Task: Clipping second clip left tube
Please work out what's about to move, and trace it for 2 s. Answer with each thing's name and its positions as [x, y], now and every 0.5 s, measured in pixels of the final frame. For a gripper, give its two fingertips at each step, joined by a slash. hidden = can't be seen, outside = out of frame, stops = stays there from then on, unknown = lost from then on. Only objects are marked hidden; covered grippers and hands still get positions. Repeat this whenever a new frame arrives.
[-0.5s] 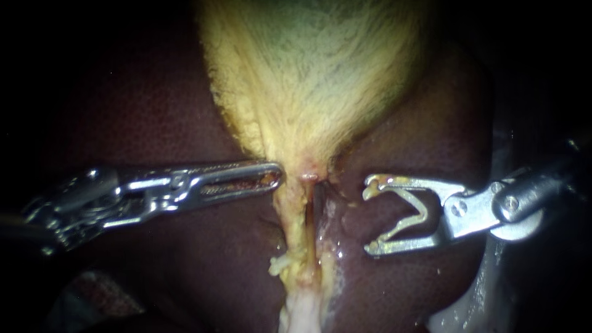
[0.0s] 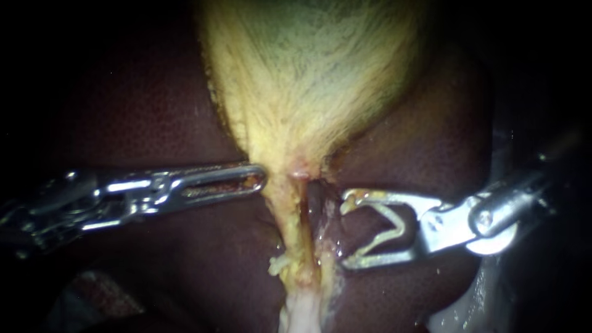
white surgical clip: [374, 229] [307, 261] [303, 248] [287, 254] [275, 261]
left gripper: [265, 173]/[264, 180] [228, 176]/[228, 183] [227, 180]/[226, 187] [232, 179]/[230, 187] [236, 178]/[234, 186]
right gripper: [344, 197]/[342, 265] [279, 230]/[279, 293] [281, 221]/[278, 276] [272, 228]/[261, 281] [265, 235]/[248, 287]

